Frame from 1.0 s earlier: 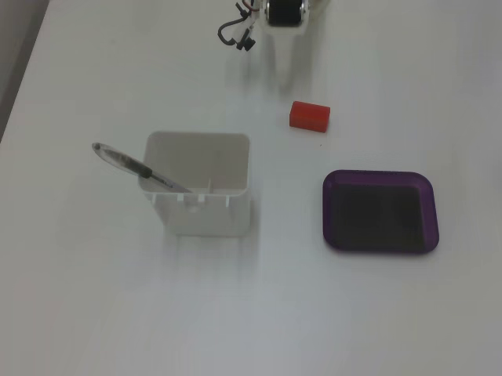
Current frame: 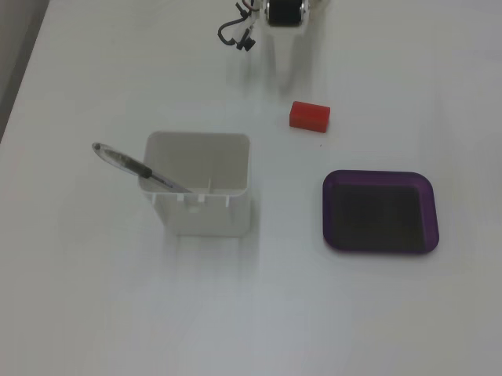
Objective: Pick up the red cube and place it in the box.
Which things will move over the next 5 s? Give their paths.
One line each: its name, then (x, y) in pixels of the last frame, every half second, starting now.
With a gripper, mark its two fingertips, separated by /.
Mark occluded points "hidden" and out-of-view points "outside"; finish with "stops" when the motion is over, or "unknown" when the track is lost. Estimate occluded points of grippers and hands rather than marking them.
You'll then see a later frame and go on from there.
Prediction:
red cube: (310, 117) (310, 117) (310, 117) (310, 117) (310, 117) (310, 117) (310, 117) (310, 117) (310, 112) (346, 104) (407, 98)
gripper: (278, 79)/(278, 79) (278, 79)/(278, 79) (278, 82)/(278, 82) (283, 85)/(283, 86) (288, 71)/(288, 80) (321, 72)/(321, 108) (315, 92)/(310, 126) (316, 103)/(311, 136) (312, 101)/(309, 128) (325, 99)/(325, 105) (412, 101)/(416, 105)

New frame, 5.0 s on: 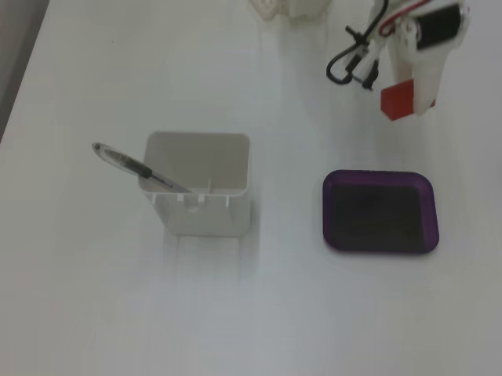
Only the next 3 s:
red cube: (407, 98) (402, 164) (367, 179) (367, 179) (367, 193) stops
gripper: (412, 101)/(416, 105) (400, 168)/(403, 173) (374, 175)/(374, 181) (371, 176)/(372, 182) (371, 177)/(372, 191) (383, 141)/(388, 155) (313, 37)/(314, 46)

